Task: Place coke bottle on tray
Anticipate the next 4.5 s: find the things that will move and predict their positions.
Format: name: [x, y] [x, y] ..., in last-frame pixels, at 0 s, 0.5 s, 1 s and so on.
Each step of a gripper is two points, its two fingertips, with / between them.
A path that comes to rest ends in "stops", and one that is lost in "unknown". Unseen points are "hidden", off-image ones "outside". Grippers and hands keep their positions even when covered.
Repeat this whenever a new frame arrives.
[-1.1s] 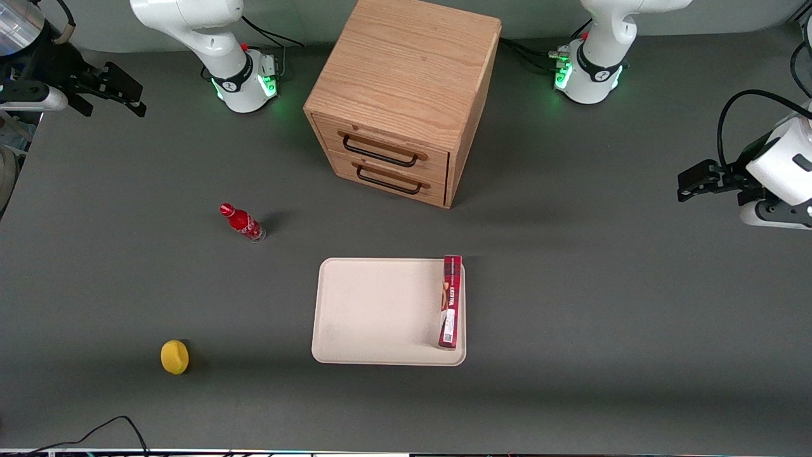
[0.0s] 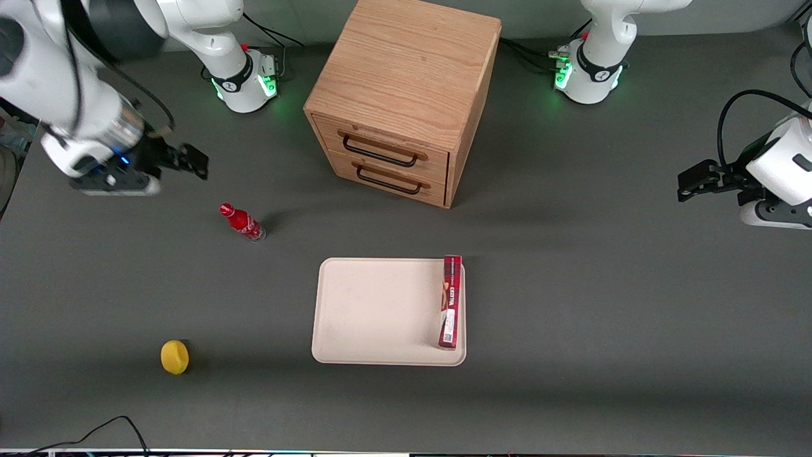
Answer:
red coke bottle: [242, 223] [242, 223] [242, 223] [243, 223] [241, 221] [208, 203] [248, 245] [289, 286] [327, 326] [325, 330]
gripper: [164, 177]/[206, 177] [201, 209]/[237, 209] [212, 212]/[246, 213] [225, 215]/[240, 216] [223, 213]/[235, 213] [174, 187]/[188, 187] [208, 226]/[223, 228] [283, 307]/[294, 314] [306, 320]/[316, 327] [285, 307]/[319, 325]

